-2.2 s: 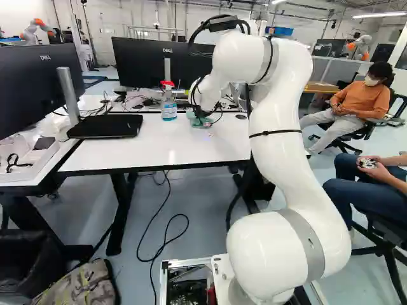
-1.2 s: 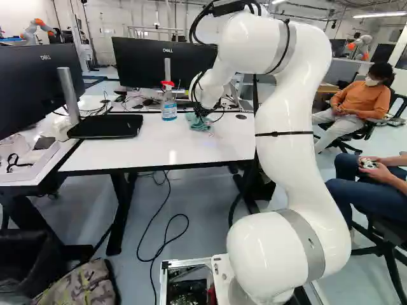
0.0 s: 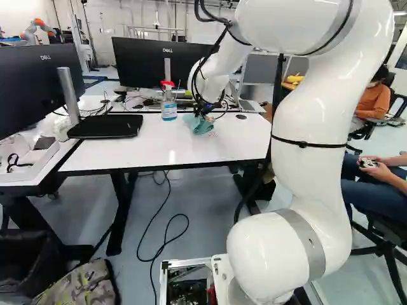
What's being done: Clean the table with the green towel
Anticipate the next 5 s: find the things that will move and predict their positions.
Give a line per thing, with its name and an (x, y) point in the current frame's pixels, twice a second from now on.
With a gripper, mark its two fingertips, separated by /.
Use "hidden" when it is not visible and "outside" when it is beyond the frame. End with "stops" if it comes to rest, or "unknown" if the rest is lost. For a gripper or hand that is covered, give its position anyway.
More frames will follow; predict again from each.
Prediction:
green towel: (199, 124) (200, 127) (205, 129) (210, 131) (211, 129) (211, 129) (212, 132) (211, 133) (212, 133) (213, 134) (215, 134)
robot's right gripper: (197, 117)/(199, 117) (197, 120)/(200, 120) (200, 123)/(203, 123) (208, 122)/(211, 122) (210, 119)/(213, 119) (209, 121)/(212, 122) (209, 126)/(212, 126) (209, 130)/(211, 130) (209, 132)/(211, 132) (209, 132)/(211, 132) (213, 131)/(215, 131)

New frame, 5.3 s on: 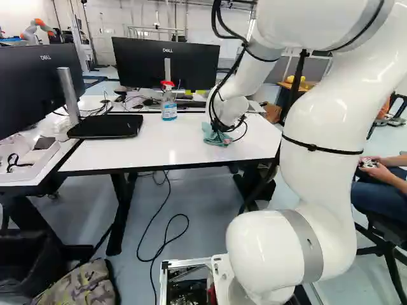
robot's right gripper: (215, 132)/(218, 132) (212, 135)/(215, 136) (206, 133)/(209, 133) (208, 129)/(210, 129) (215, 132)/(217, 132) (218, 136)/(221, 136) (211, 135)/(214, 136) (207, 131)/(210, 131) (213, 131)/(216, 131) stops

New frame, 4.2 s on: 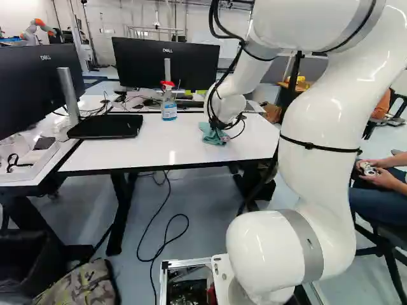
green towel: (214, 134) (215, 137) (215, 139) (221, 141) (228, 142) (238, 135) (246, 132) (254, 129) (261, 127) (268, 126) (269, 134)
robot's right gripper: (213, 130)/(216, 130) (214, 127)/(217, 127) (213, 131)/(216, 131) (217, 135)/(220, 136) (225, 134)/(228, 135) (235, 127)/(238, 128) (243, 124)/(246, 125) (250, 122)/(253, 123) (257, 120)/(260, 121) (265, 120)/(268, 121) (266, 119)/(271, 120)

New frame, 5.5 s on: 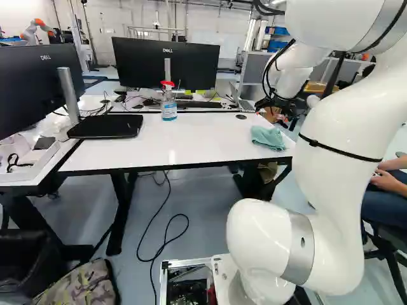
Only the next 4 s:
robot's right gripper: (259, 116)/(280, 121) (257, 115)/(281, 122) (252, 116)/(277, 122) (244, 118)/(269, 123) (233, 122)/(258, 126) (222, 128)/(248, 131) (215, 134)/(241, 135) (210, 138)/(237, 138) (209, 139)/(236, 139)

